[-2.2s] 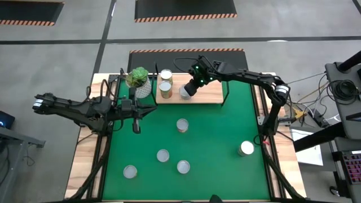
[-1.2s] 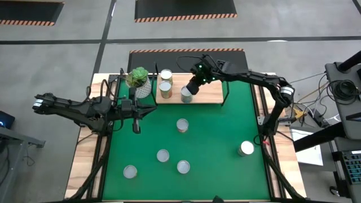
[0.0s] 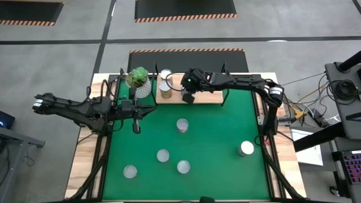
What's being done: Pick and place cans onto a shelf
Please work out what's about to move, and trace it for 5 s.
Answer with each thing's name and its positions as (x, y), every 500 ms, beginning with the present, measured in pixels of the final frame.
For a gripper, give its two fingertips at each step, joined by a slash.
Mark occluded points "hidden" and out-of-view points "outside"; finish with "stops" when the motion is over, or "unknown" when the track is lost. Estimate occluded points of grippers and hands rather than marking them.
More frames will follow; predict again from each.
green-label tin can: (186, 92) (188, 83) (188, 80) stops
green-label tin can: (245, 149) (245, 149) (245, 149) (245, 149) (245, 149) (245, 149) (245, 149) hidden hidden hidden (228, 143)
robot's right gripper: (187, 87)/(187, 87) (189, 76)/(189, 76) (189, 76)/(189, 76) (186, 76)/(186, 76) (185, 74)/(185, 74) (188, 108)/(188, 108) (229, 145)/(229, 145) (245, 150)/(246, 149) (242, 156)/(245, 150) (240, 151)/(240, 151) (227, 141)/(227, 141)

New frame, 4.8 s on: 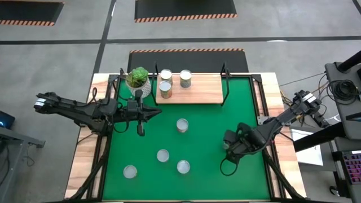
green-label tin can: (230, 144) (226, 142) (224, 141) (224, 141) (223, 141) (218, 144) (212, 142) (202, 116) (195, 97) (192, 95) (189, 93)
robot's right gripper: (231, 144)/(231, 144) (232, 141)/(232, 141) (231, 136)/(233, 134) (233, 140)/(236, 131) (230, 148)/(232, 137) (219, 151)/(221, 139) (212, 150)/(213, 140) (199, 122)/(205, 113) (191, 93)/(199, 88) (186, 96)/(194, 90) (190, 99)/(198, 91)

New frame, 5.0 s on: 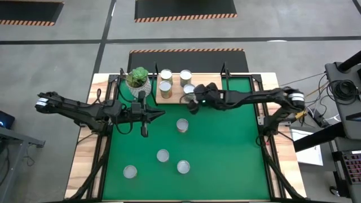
robot's left gripper: (165, 112)/(165, 112) (170, 114)/(170, 114) (181, 105)/(181, 105) (185, 99)/(185, 99) (183, 96)/(183, 96) (182, 97)/(182, 97) (182, 96)/(182, 96) (179, 95)/(179, 95) (180, 93)/(180, 93) stops
robot's right gripper: (190, 99)/(198, 91) (200, 88)/(200, 88) (197, 85)/(197, 85) (195, 89)/(195, 89) (195, 96)/(195, 96) (196, 91)/(196, 91) (193, 92)/(193, 92) (193, 83)/(193, 83) (194, 93)/(194, 93) (191, 85)/(191, 85) (193, 93)/(193, 93)

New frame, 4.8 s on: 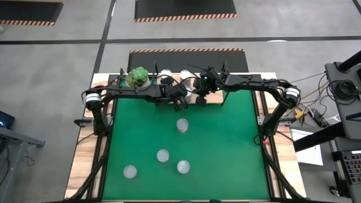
robot's left gripper: (179, 92)/(179, 92) (178, 92)/(178, 92) (180, 104)/(180, 104) (172, 107)/(172, 107) (169, 105)/(169, 105) stops
robot's right gripper: (192, 92)/(192, 92) (197, 92)/(197, 92) (196, 105)/(196, 105) (188, 99)/(188, 99) (190, 96)/(190, 96) (191, 95)/(191, 95) (191, 94)/(191, 94) (197, 73)/(197, 73) (191, 63)/(191, 63) (187, 68)/(187, 68) (186, 71)/(186, 71)

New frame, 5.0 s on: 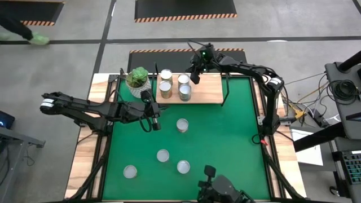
robot's left gripper: (169, 106)/(169, 106) (169, 106)/(169, 106) (169, 106)/(169, 106) (169, 106)/(169, 106) (169, 106)/(169, 106) (169, 106)/(169, 106) (169, 106)/(169, 106) (168, 105)/(168, 105) (173, 101)/(173, 101) (171, 82)/(171, 82) (166, 76)/(166, 76)
robot's right gripper: (186, 71)/(186, 71) (183, 73)/(183, 73) (184, 77)/(184, 77) (185, 77)/(185, 77) (186, 76)/(186, 76) (186, 75)/(186, 75) (187, 92)/(187, 92) (189, 112)/(189, 112) (202, 115)/(202, 114) (206, 114)/(206, 114) (206, 114)/(206, 114)

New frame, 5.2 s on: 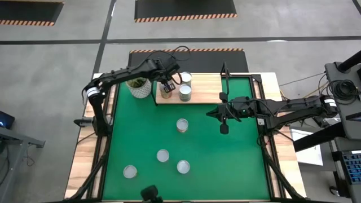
robot's left gripper: (166, 77)/(166, 77) (167, 77)/(167, 77) (167, 80)/(167, 80) (166, 82)/(166, 82) (168, 80)/(168, 80) (168, 75)/(168, 75) (172, 80)/(172, 80) (183, 112)/(183, 112) (171, 105)/(171, 105) (165, 98)/(165, 98) (166, 96)/(166, 96)

